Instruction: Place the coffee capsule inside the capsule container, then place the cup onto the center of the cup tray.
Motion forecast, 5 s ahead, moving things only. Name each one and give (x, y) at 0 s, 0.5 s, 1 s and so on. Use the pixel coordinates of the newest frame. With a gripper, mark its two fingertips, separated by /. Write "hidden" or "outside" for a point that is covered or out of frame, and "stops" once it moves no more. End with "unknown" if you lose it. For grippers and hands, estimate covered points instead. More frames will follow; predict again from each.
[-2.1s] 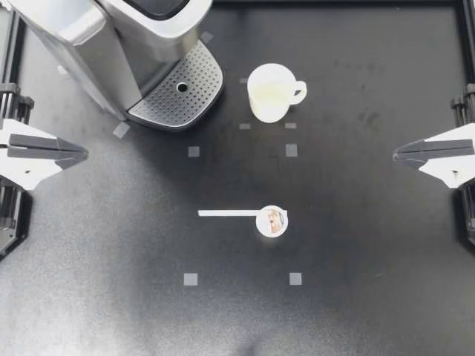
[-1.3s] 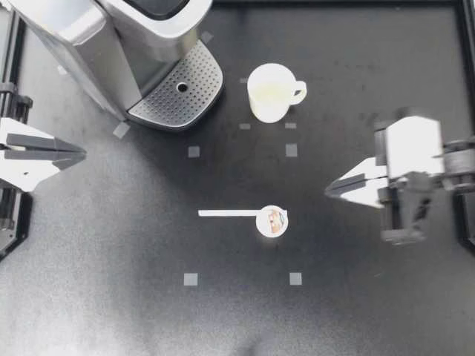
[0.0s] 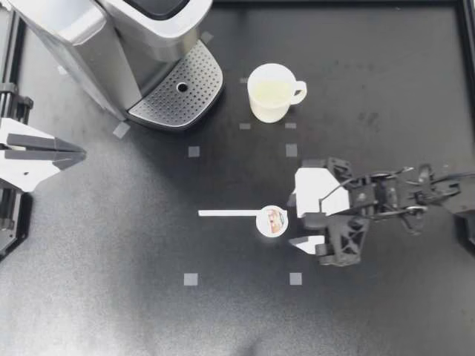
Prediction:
coffee capsule: (272, 221) (272, 221) (272, 221) (271, 221) (273, 219) (280, 215) (287, 212) stops
robot's left gripper: (81, 156)/(80, 161) (82, 158)/(81, 162) (81, 158)/(81, 162) (81, 158)/(80, 162) (116, 137)/(116, 141) (167, 111)/(168, 115) (180, 71)/(181, 75) (184, 65)/(185, 68) (182, 46)/(182, 49) (176, 32)/(177, 35) outside/(155, 0)
robot's right gripper: (297, 248)/(295, 195) (280, 248)/(279, 196) (274, 248)/(272, 196) (272, 238)/(271, 201) (270, 232)/(271, 197) (280, 227)/(283, 191) (287, 226)/(289, 190) (294, 224)/(296, 188) stops

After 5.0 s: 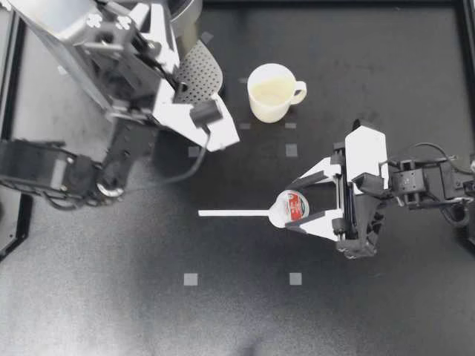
coffee capsule: (289, 209) (287, 208) (280, 205) (271, 199) (266, 168) (270, 61) (237, 15) (207, 12) (196, 14) (191, 15) (187, 16)
silver coffee machine lid: (148, 4) (145, 3) (137, 2) (130, 1) stops
robot's left gripper: outside/(155, 0) outside outside outside outside outside outside outside outside outside outside
robot's right gripper: (292, 223)/(294, 187) (290, 222)/(292, 186) (285, 221)/(286, 184) (279, 215)/(280, 176) (277, 187)/(278, 144) (281, 90)/(293, 41) (240, 33)/outside (207, 30)/outside (197, 30)/outside (192, 30)/outside (184, 32)/outside

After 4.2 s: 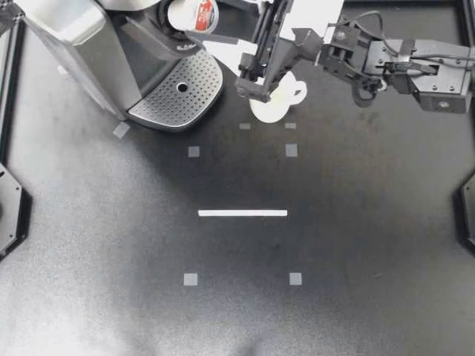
coffee capsule: (193, 15) (189, 15) (186, 16) (183, 16) (183, 16) (183, 16) (183, 16) hidden hidden hidden hidden
silver coffee machine lid: (130, 1) (130, 1) (130, 1) (130, 1) (130, 1) (130, 1) (134, 2) (149, 6) (151, 8) (154, 10) (154, 10)
robot's left gripper: outside outside outside outside outside outside outside outside outside (160, 16)/(162, 19) outside
robot's right gripper: (194, 31)/outside (190, 30)/outside (180, 38)/outside (181, 40)/outside (222, 72)/(242, 5) (270, 70)/(287, 14) (282, 75)/(298, 19) (287, 75)/(303, 18) (290, 78)/(306, 22) (298, 78)/(313, 22) (306, 59)/(323, 6)

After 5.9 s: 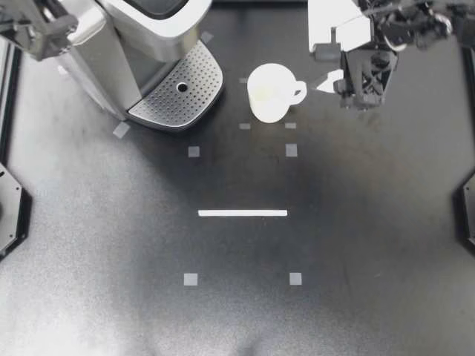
white cup: (273, 93) (273, 93) (273, 93) (273, 93) (266, 91) (248, 86) (230, 81) (212, 76) (198, 73) (192, 72) (190, 71)
robot's right gripper: (317, 88)/(316, 45) (314, 95)/(313, 60) (309, 95)/(309, 61) (300, 104)/(299, 70) (299, 103)/(299, 77) (298, 92)/(299, 85) (274, 85)/(274, 78) (235, 74)/(235, 67) (226, 73)/(226, 67) (220, 73)/(220, 66) (215, 70)/(215, 63)

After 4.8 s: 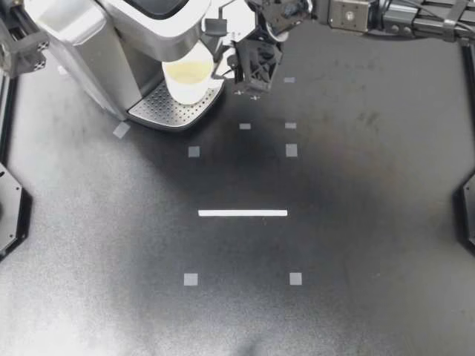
robot's right gripper: (217, 72)/(217, 66) (216, 75)/(216, 61) (216, 84)/(217, 52) (236, 91)/(237, 59) (258, 87)/(261, 52) (261, 98)/(264, 75) (266, 99)/(269, 77) (267, 99)/(270, 78) (268, 100)/(271, 78) (270, 98)/(272, 76) (270, 96)/(273, 74)

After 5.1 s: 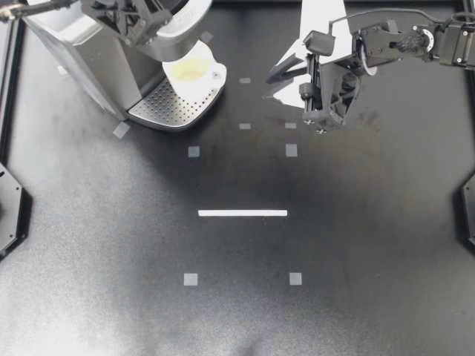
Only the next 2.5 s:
robot's left gripper: outside outside outside outside outside (180, 38)/(181, 42)
robot's right gripper: (270, 96)/(273, 74) (270, 96)/(272, 75) (271, 99)/(274, 77) (272, 99)/(275, 77) (272, 100)/(275, 79) (277, 105)/(281, 82)

